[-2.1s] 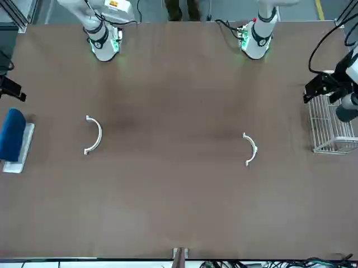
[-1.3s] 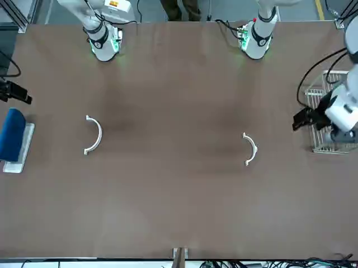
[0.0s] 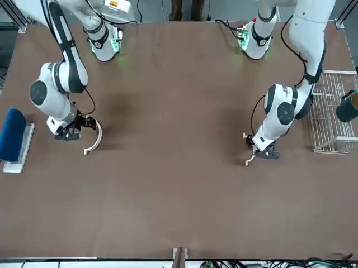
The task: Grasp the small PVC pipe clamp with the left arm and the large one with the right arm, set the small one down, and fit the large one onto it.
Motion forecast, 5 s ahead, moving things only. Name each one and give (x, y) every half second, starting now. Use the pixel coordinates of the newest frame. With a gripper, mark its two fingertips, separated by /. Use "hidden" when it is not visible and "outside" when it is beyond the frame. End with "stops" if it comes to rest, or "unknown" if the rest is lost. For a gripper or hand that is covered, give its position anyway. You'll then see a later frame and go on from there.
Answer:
small white PVC pipe clamp: (251, 149) (250, 149) (249, 150) (222, 148) (189, 145) (168, 143) (164, 142) stops
large white PVC pipe clamp: (93, 135) (93, 135) (93, 135) (92, 135) (90, 136) (86, 136) (81, 137) (104, 136) (137, 138) (161, 142) (169, 144)
left gripper: (68, 135)/(82, 135) (84, 140)/(95, 140) (90, 141)/(97, 141) (89, 141)/(96, 142) (88, 142)/(94, 143) (84, 144)/(90, 144) (79, 146)/(86, 146) (102, 145)/(109, 145) (136, 147)/(143, 147) (162, 149)/(168, 149) (172, 150)/(177, 150)
right gripper: (256, 152)/(268, 152) (254, 152)/(261, 152) (254, 153)/(260, 153) (227, 151)/(234, 151) (194, 148)/(201, 148) (173, 146)/(179, 146) (169, 146)/(176, 145) (179, 151)/(190, 149) (219, 156)/(234, 152) (274, 142)/(290, 138) (317, 113)/(334, 111)

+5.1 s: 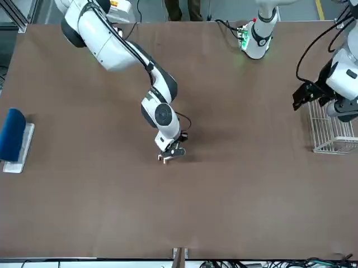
left gripper: (173, 150)/(179, 150) (171, 151)/(177, 151) (169, 153)/(175, 152) (169, 153)/(174, 153) (169, 153)/(175, 153) (170, 153)/(176, 152) (171, 152)/(176, 151) (161, 154)/(171, 154) (116, 155)/(131, 158) outside outside
right gripper: (326, 107)/(343, 106) (321, 108)/(338, 106) (317, 109)/(334, 107) (313, 109)/(330, 108) (309, 110)/(326, 108) (307, 111)/(324, 109) (307, 111)/(324, 109) (305, 112)/(323, 110) (310, 109)/(327, 107) (319, 105)/(336, 103) (328, 101)/(345, 100)

